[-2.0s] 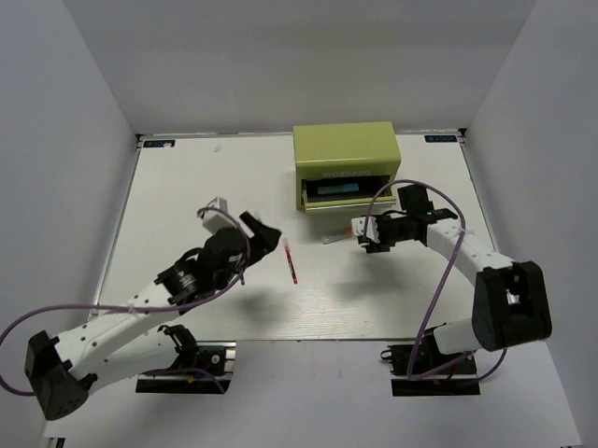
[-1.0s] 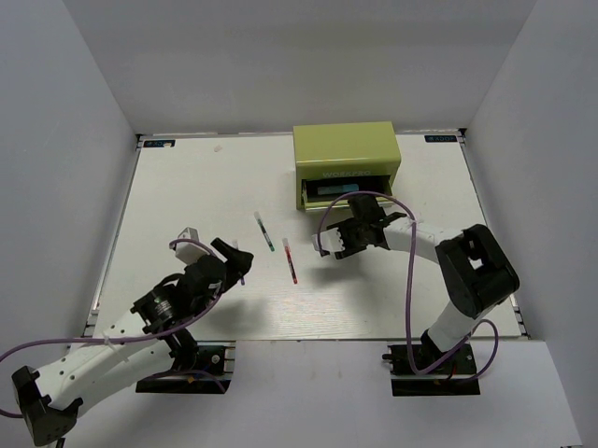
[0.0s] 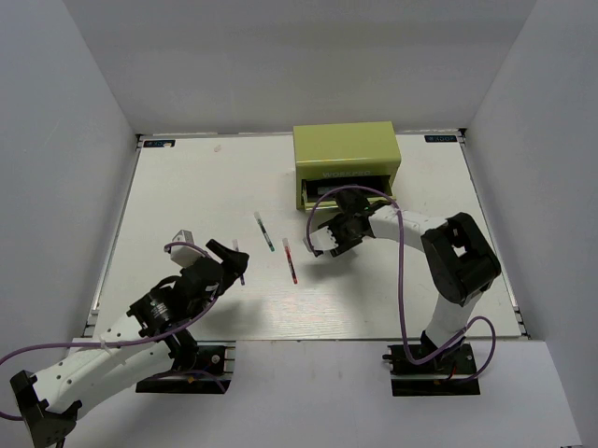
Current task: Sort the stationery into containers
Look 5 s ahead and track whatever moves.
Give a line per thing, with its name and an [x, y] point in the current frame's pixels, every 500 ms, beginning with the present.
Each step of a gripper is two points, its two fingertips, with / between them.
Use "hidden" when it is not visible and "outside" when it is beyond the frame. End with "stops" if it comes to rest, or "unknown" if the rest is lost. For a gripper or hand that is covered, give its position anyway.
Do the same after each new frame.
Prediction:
robot's left gripper: [228, 269]/[246, 254] [228, 270]/[245, 255] [227, 272]/[244, 257] [226, 272]/[243, 257] [226, 272]/[243, 257] [227, 273]/[244, 257] [233, 283]/[256, 267] [233, 283]/[260, 271] [238, 272]/[260, 263] [249, 269]/[259, 266] [243, 272]/[267, 265]
robot's right gripper: [342, 242]/[335, 229] [343, 249]/[335, 237] [342, 251]/[336, 241] [346, 264]/[339, 253] [348, 272]/[340, 259] [347, 271]/[344, 266] [335, 251]/[333, 244] [331, 192]/[332, 185] [335, 186]/[335, 184] [333, 210]/[333, 210] [338, 212]/[338, 212]

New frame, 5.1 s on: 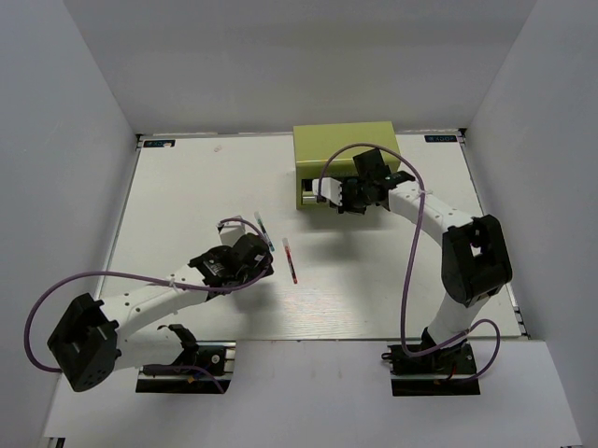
robot's left gripper: [243, 273]/[267, 265] [246, 270]/[270, 263] [253, 263]/[275, 256] [296, 238]/[297, 238] [326, 217]/[335, 207] [330, 201]/[338, 190] [326, 199]/[334, 188] [325, 195]/[329, 186] [325, 192]/[327, 186] [326, 192]/[327, 188] [327, 199]/[328, 194]
robot's right gripper: [340, 206]/[340, 206] [343, 184]/[343, 184] [343, 195]/[343, 194] [343, 198]/[343, 198] [352, 165]/[361, 156] [358, 161]/[366, 154] [358, 155]/[365, 149] [360, 149]/[361, 148] stops

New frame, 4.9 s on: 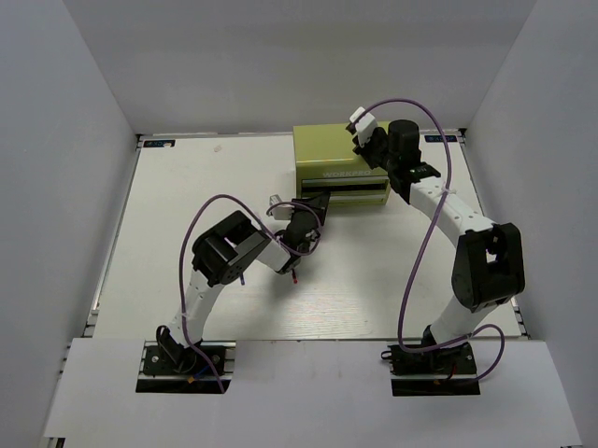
robot's left gripper: [327, 197]/[327, 193] [327, 205]/[328, 201] [322, 218]/[327, 204] [323, 232]/[329, 221] [268, 240]/[287, 228] [223, 268]/[249, 253] [213, 278]/[237, 261] [213, 278]/[237, 261] [215, 279]/[239, 262] [217, 281]/[242, 265] [218, 286]/[245, 272]
robot's right gripper: [361, 145]/[361, 145] [361, 145]/[361, 144] [359, 146]/[365, 140] [355, 169]/[375, 146] [341, 219]/[344, 210] [308, 271]/[311, 264] [289, 267]/[298, 258] [287, 263]/[296, 256] [289, 263]/[293, 260] [297, 264]/[297, 264] [311, 213]/[311, 213]

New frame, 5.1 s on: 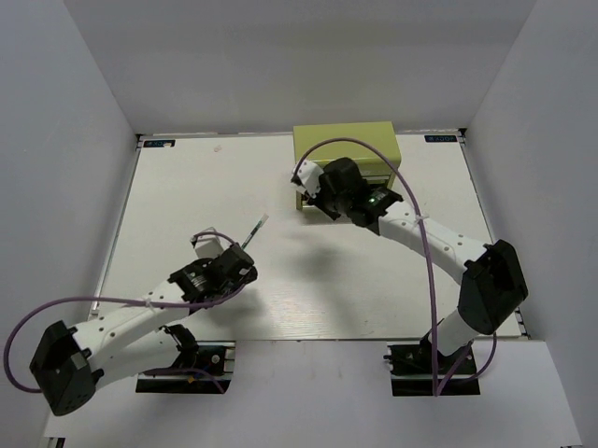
purple pen: hidden hidden [237, 262] [237, 262] [238, 262] [239, 261] [255, 247] [320, 219] [331, 199] hidden hidden
robot's left gripper: [219, 284]/[247, 271] [221, 278]/[250, 266] [221, 275]/[248, 263] [221, 276]/[248, 265] [227, 269]/[243, 263] [236, 269]/[236, 269] [258, 239]/[258, 239] [321, 220]/[321, 220] [330, 201]/[330, 202] [334, 189]/[334, 189] [332, 189]/[334, 193]
robot's right gripper: [320, 203]/[320, 203] [340, 197]/[340, 197] [338, 189]/[338, 189] [339, 196]/[338, 185] [338, 198]/[339, 187] [337, 221]/[341, 197] [342, 214]/[343, 212] [365, 200]/[365, 200] [377, 200]/[377, 200] [382, 205]/[382, 205] [381, 207]/[381, 207]

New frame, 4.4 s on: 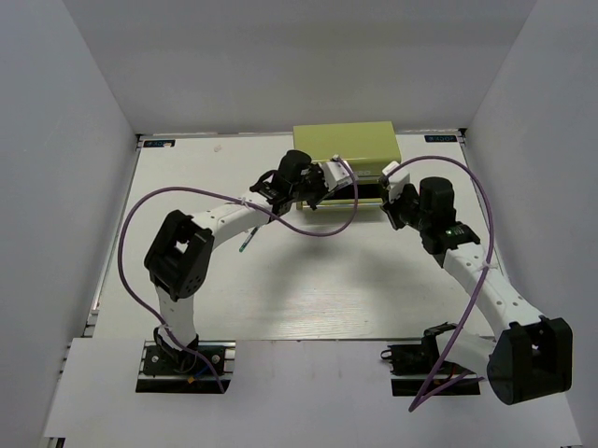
robot's left gripper: [333, 191]/[333, 191] [333, 191]/[334, 192] [335, 181]/[342, 198] [291, 195]/[298, 199] [221, 273]/[246, 259] [212, 294]/[233, 275] stops
robot's right gripper: [381, 205]/[381, 205] [381, 207]/[381, 207] [374, 214]/[377, 210] [356, 239]/[363, 219] [303, 242]/[295, 216] [264, 240]/[258, 227] [256, 243]/[249, 232] [256, 242]/[249, 234] [253, 241]/[249, 236] [243, 222]/[243, 222] [243, 223]/[243, 223]

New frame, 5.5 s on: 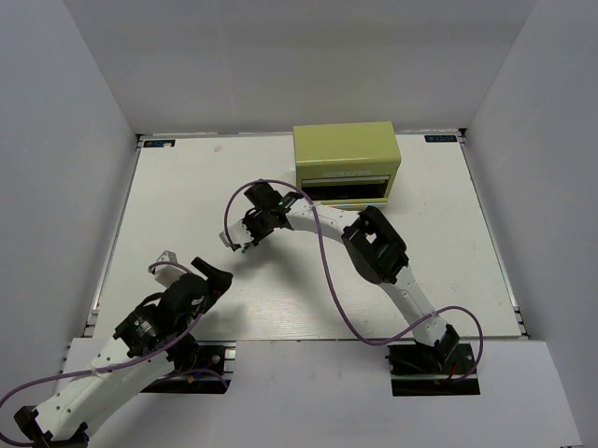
green pen: [256, 234] [265, 240] [265, 240] [265, 240] hidden hidden hidden [301, 252] [316, 247] [334, 210] hidden
robot's left gripper: [209, 294]/[229, 274] [209, 293]/[229, 274] [209, 293]/[229, 274] [210, 293]/[229, 273] [210, 293]/[229, 273] [210, 293]/[229, 273] [209, 293]/[228, 273] [211, 290]/[231, 271] [216, 286]/[238, 269] [218, 282]/[240, 266] [221, 280]/[244, 264]
robot's right gripper: [248, 232]/[248, 232] [258, 242]/[257, 241] [263, 228]/[257, 220] [270, 241]/[263, 234] [268, 246]/[260, 241] [275, 252]/[269, 250] [286, 259]/[282, 258] [300, 272]/[299, 271] [304, 256]/[303, 255] [319, 213]/[319, 212] [333, 183]/[333, 181]

